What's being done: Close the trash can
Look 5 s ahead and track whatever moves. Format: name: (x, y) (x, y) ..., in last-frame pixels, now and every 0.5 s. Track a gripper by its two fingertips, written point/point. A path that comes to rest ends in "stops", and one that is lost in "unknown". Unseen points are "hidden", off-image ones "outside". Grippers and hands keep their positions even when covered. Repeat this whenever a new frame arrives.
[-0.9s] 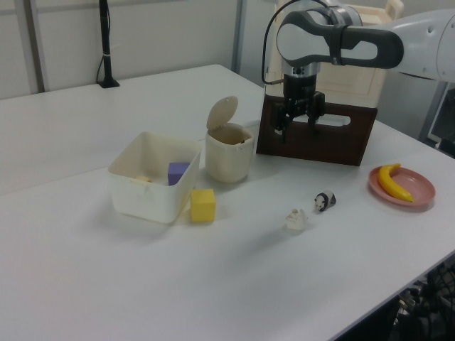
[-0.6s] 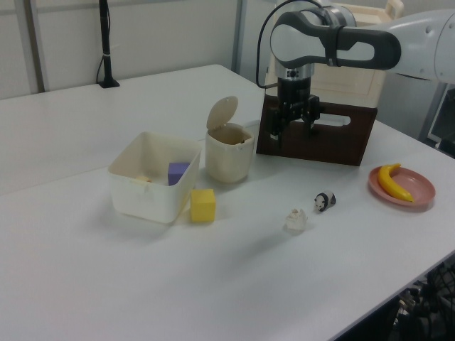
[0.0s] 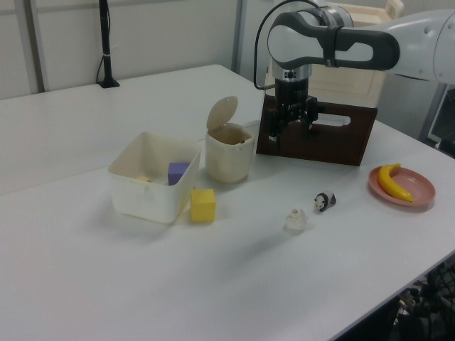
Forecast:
cream trash can lid: (223, 113) (223, 113) (223, 113) (223, 113) (223, 113) (223, 113) (225, 117) (229, 127) stops
gripper: (304, 139)/(277, 148) (305, 138)/(281, 146) (285, 142)/(278, 143) (261, 118)/(257, 119) (239, 76)/(237, 76) (221, 81)/(219, 81) (218, 96)/(215, 96) (234, 129)/(233, 129) (234, 144)/(233, 145) (234, 142)/(233, 142) (230, 125)/(229, 125)

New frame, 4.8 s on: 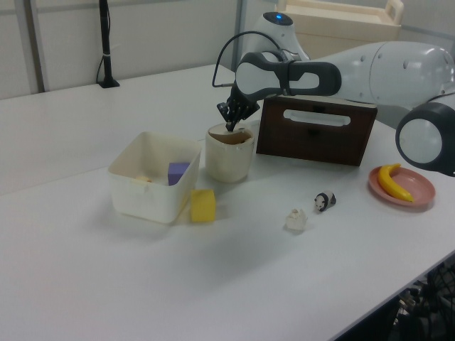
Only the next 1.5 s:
gripper: (230, 128)/(229, 129) (234, 127)/(233, 128) (240, 135)/(239, 136) (251, 131)/(244, 132)

